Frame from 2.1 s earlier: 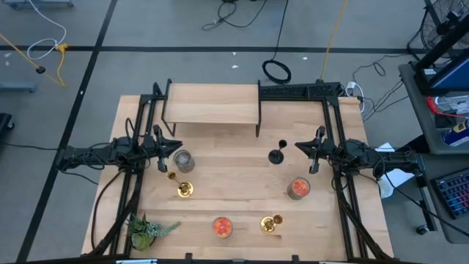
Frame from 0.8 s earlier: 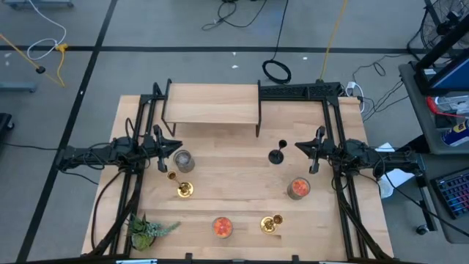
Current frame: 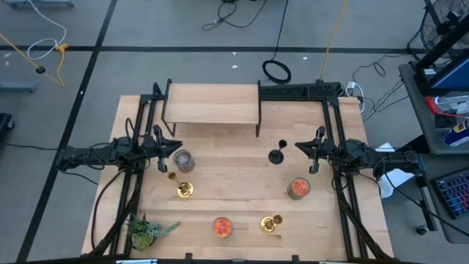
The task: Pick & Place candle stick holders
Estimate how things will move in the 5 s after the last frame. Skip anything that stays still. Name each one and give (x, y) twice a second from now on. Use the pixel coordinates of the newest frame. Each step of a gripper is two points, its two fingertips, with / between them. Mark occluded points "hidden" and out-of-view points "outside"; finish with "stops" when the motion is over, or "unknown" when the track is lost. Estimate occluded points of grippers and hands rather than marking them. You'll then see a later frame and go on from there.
gold candlestick holder: (181, 186) (181, 186) (181, 186) (181, 186) (181, 186) (181, 186) (181, 186) (181, 186) (181, 186) (181, 187) (189, 173)
robot's left gripper: (182, 143)/(182, 144) (182, 143)/(182, 144) (182, 143)/(182, 144) (182, 142)/(182, 143) (181, 140)/(181, 142) (180, 147)/(180, 150) (174, 143)/(174, 153) (179, 167)/(177, 174) (182, 179)/(178, 187) (183, 184)/(183, 185) (191, 170)/(191, 171)
robot's right gripper: (295, 145)/(295, 145) (295, 145)/(295, 145) (295, 145)/(295, 145) (295, 145)/(295, 145) (296, 144)/(296, 144) (305, 136)/(305, 136) (299, 147)/(300, 140) (300, 154)/(299, 145) stops

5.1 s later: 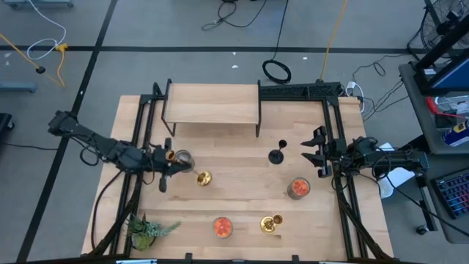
gold candlestick holder: (191, 169) (188, 123) (185, 87) (180, 80) stops
robot's left gripper: (192, 165)/(192, 165) (189, 115)/(189, 115) (186, 79)/(187, 79) (180, 72)/(181, 72) (179, 70)/(182, 72) (176, 72)/(182, 76) (168, 77)/(175, 82) (172, 101)/(175, 108) (177, 106)/(179, 114) (178, 110)/(180, 118) (178, 111)/(180, 119)
robot's right gripper: (301, 154)/(300, 145) (302, 153)/(301, 144) (298, 155)/(297, 146) (295, 156)/(294, 148) (294, 157)/(293, 148) (294, 157)/(293, 148) (294, 163)/(292, 155) (298, 187)/(292, 179) (283, 197)/(279, 188) (276, 167)/(277, 160) (279, 151)/(282, 145)

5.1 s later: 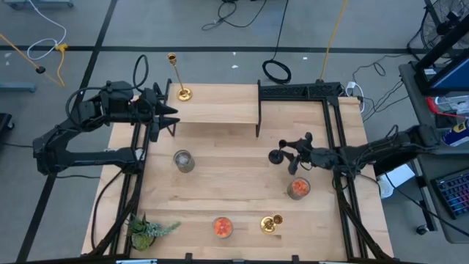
black candlestick holder: (278, 153) (273, 152) (268, 150) (260, 144) (239, 118) (217, 92) stops
robot's left gripper: (178, 111)/(180, 119) (179, 110)/(181, 118) (181, 116)/(183, 124) (192, 127)/(193, 136) stops
robot's right gripper: (279, 149)/(283, 143) (276, 149)/(278, 144) (274, 147)/(274, 147) (261, 138)/(261, 137) (233, 108)/(233, 108) (216, 88)/(216, 87) (216, 85)/(216, 84) (216, 85)/(217, 85) (217, 85)/(217, 84) (216, 87)/(218, 83) (226, 103)/(228, 97)

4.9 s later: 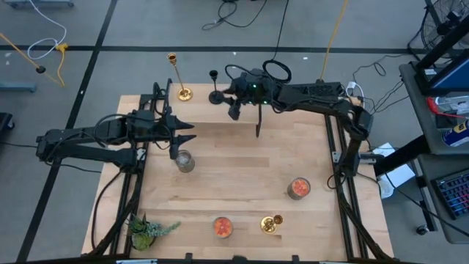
gold candlestick holder: (271, 224) (271, 224) (271, 224) (271, 224) (271, 224) (270, 223) (261, 208) (243, 157) (248, 104) (251, 82) (251, 82)
robot's left gripper: (194, 126)/(196, 135) (194, 130)/(196, 139) (195, 140)/(196, 149) (196, 143)/(196, 152) (196, 146)/(196, 155) (195, 150)/(195, 160) (195, 147)/(195, 157) (199, 151)/(198, 161) (204, 154)/(204, 164) stops
robot's right gripper: (221, 97)/(223, 91) (254, 135)/(253, 128) (280, 183)/(277, 177) (284, 205)/(278, 197) (277, 229)/(270, 221) (271, 229)/(268, 226) (254, 206)/(253, 206) (239, 141)/(239, 140) (249, 80)/(249, 80) (249, 77)/(250, 76) (246, 81)/(250, 76)

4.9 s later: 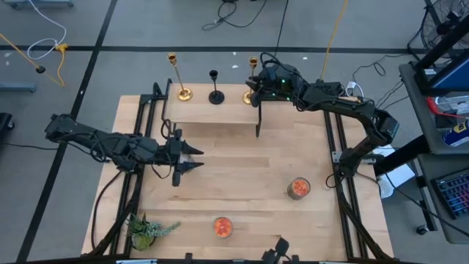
gray glass candle jar: (184, 161) (184, 161) (184, 161) hidden hidden hidden hidden (196, 143) (186, 114) (179, 106) (180, 106)
robot's left gripper: (204, 153)/(204, 163) (200, 156)/(200, 165) (189, 157)/(192, 164) (191, 157)/(195, 164) (186, 157)/(191, 163) (187, 162)/(189, 164) (193, 167)/(194, 167) (198, 142)/(198, 142) (189, 112)/(189, 112) (184, 105)/(184, 105) (187, 104)/(188, 105)
robot's right gripper: (246, 80)/(249, 77) (246, 84)/(252, 76) (255, 88)/(261, 79) (268, 102)/(275, 93) (266, 136)/(270, 125) (276, 169)/(275, 156) stops

